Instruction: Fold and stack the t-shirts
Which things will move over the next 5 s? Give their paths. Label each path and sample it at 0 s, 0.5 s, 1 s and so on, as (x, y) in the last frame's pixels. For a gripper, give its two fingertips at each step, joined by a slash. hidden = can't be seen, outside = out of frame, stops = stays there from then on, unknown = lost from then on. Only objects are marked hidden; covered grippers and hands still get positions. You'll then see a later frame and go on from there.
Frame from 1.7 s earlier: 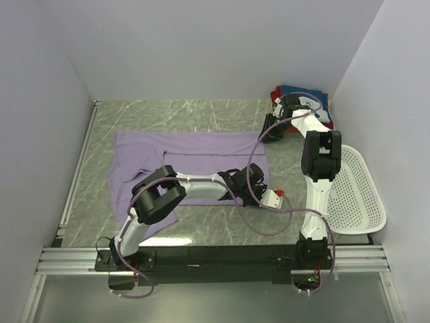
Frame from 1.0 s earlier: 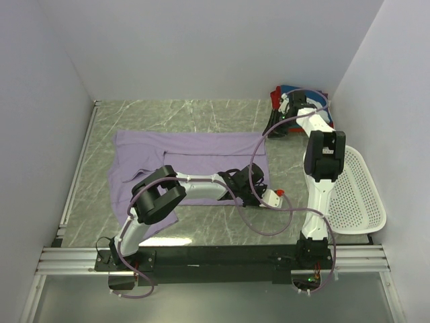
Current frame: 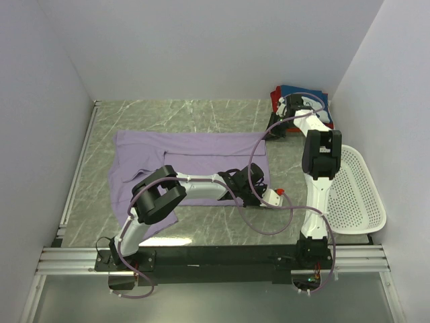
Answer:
robot's left gripper: (263, 205)/(263, 206) (263, 206)/(263, 206) (264, 203)/(263, 209) (239, 207)/(236, 218) (185, 175)/(187, 184) (134, 149)/(139, 149) (121, 146)/(127, 144) (113, 142)/(125, 140) (109, 173)/(117, 179) (114, 199)/(120, 208) (112, 198)/(118, 207)
robot's right gripper: (262, 139)/(263, 139) (263, 130)/(263, 130) (266, 135)/(266, 135) (259, 123)/(272, 126) (259, 123)/(267, 122) (255, 138)/(259, 136) (258, 128)/(261, 125) (256, 125)/(266, 115) (256, 163)/(265, 150) (262, 194)/(265, 188) (262, 198)/(264, 193)

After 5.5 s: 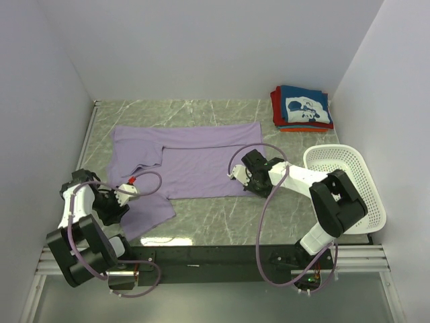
purple t-shirt: (183, 168) (183, 168) (184, 167) (185, 163) (189, 153) (189, 152) (188, 151) (188, 151) (188, 151) (188, 152) (190, 158)
robot's left gripper: (116, 211)/(120, 221) (123, 209)/(125, 215) (122, 210)/(122, 210) (115, 184)/(115, 184) (120, 156)/(120, 156) (122, 150)/(122, 150) (121, 148)/(122, 149) (102, 161)/(109, 163) (109, 177)/(116, 178) (112, 177)/(114, 177) (113, 189)/(113, 189)
robot's right gripper: (264, 194)/(264, 194) (264, 194)/(264, 194) (266, 194)/(266, 194) (269, 181)/(269, 181) (269, 163)/(269, 163) (267, 159)/(267, 159) (265, 153)/(266, 150) (272, 153)/(278, 149) (267, 167)/(273, 166) (268, 169)/(268, 169) (275, 174)/(275, 174)

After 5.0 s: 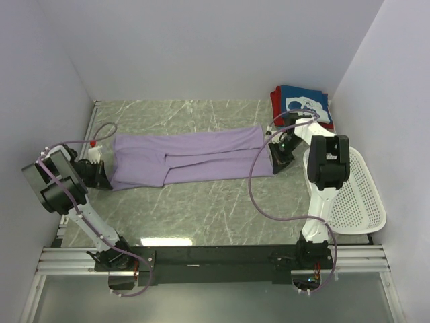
robot's left gripper: (112, 188)/(112, 188) (104, 182)/(110, 182) (115, 184)/(121, 182) (117, 184)/(122, 182) (119, 183)/(122, 182) (119, 183)/(122, 182) (121, 183)/(121, 183) (117, 173)/(118, 173) (122, 156)/(123, 156) (126, 146)/(127, 146) (125, 144)/(129, 142)
robot's right gripper: (274, 173)/(274, 173) (262, 158)/(270, 156) (190, 177)/(198, 175) (171, 185)/(180, 186) (162, 190)/(170, 192) (159, 191)/(164, 192) (162, 191)/(162, 191) (163, 180)/(163, 180) (163, 154)/(163, 154) (167, 156)/(167, 156) (170, 152)/(173, 154)

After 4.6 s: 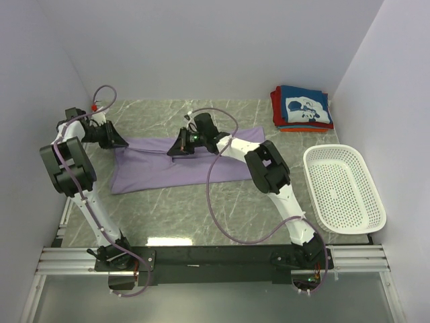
purple t-shirt: (190, 160) (190, 160) (190, 160) (191, 158) (194, 161) (195, 173) (197, 180) (196, 193) (199, 185) (202, 177) (202, 176)
robot's left gripper: (127, 145)/(128, 144) (124, 144)/(128, 142) (129, 163)/(134, 162) (136, 169)/(136, 169) (140, 126)/(142, 126) (133, 112)/(143, 112) (129, 124)/(131, 123) (158, 147)/(158, 147) (187, 126)/(188, 126) (182, 114)/(184, 114) (180, 156)/(181, 156)
robot's right gripper: (168, 154)/(168, 154) (175, 151)/(180, 154) (219, 139)/(225, 139) (244, 160)/(250, 157) (230, 211)/(233, 207) (235, 173)/(239, 171) (233, 205)/(236, 202) (219, 212)/(222, 209) (235, 171)/(239, 170) (224, 141)/(228, 140) (217, 154)/(220, 154)

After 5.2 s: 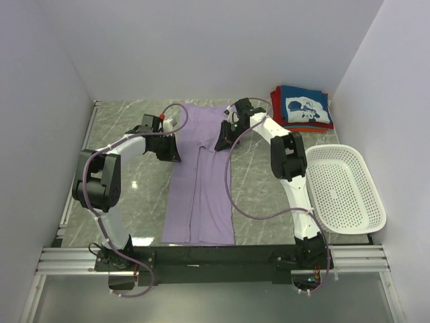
purple t-shirt: (202, 176) (203, 173) (204, 170) stops
robot's left gripper: (180, 161)/(181, 161) (182, 153)/(183, 153) (188, 147)/(188, 146) (190, 141)/(191, 140) (161, 116)/(177, 119) (147, 126)/(161, 143) (162, 207)/(161, 226) (164, 214)/(161, 230) (170, 221)/(166, 233) (173, 227)/(173, 227) (172, 230)/(172, 230)
robot's right gripper: (215, 149)/(217, 150) (222, 138)/(223, 139) (222, 133)/(224, 134) (222, 126)/(225, 128) (226, 107)/(240, 107) (220, 132)/(233, 112) (233, 230)/(232, 212) (228, 236)/(226, 223) (225, 234)/(225, 229) (225, 230)/(225, 230) (228, 233)/(228, 233)

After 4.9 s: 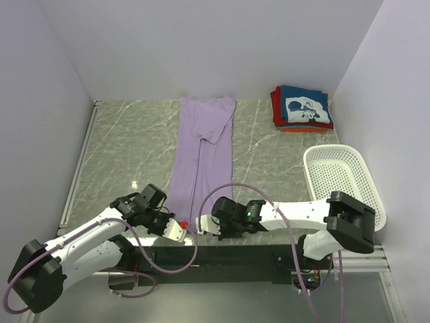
purple t-shirt: (204, 166) (204, 167) (205, 167) (205, 168) (205, 168) (205, 168) (205, 168) (206, 163) (206, 153) (206, 146) (206, 143)
robot's left gripper: (172, 230)/(172, 230) (175, 224)/(173, 229) (175, 229)/(172, 235) (175, 231)/(170, 240) (176, 228)/(172, 235) (175, 230)/(172, 237) (174, 233)/(174, 233) (174, 219)/(174, 219) (177, 178)/(177, 178) (180, 151)/(180, 151) (179, 146)/(179, 146)
robot's right gripper: (227, 232)/(227, 232) (229, 233)/(229, 233) (231, 235)/(231, 235) (231, 235)/(231, 235) (231, 235)/(231, 235) (232, 236)/(232, 236) (233, 236)/(233, 236) (234, 222)/(234, 222) (234, 175)/(234, 175) (230, 147)/(230, 147) (229, 143)/(229, 143)

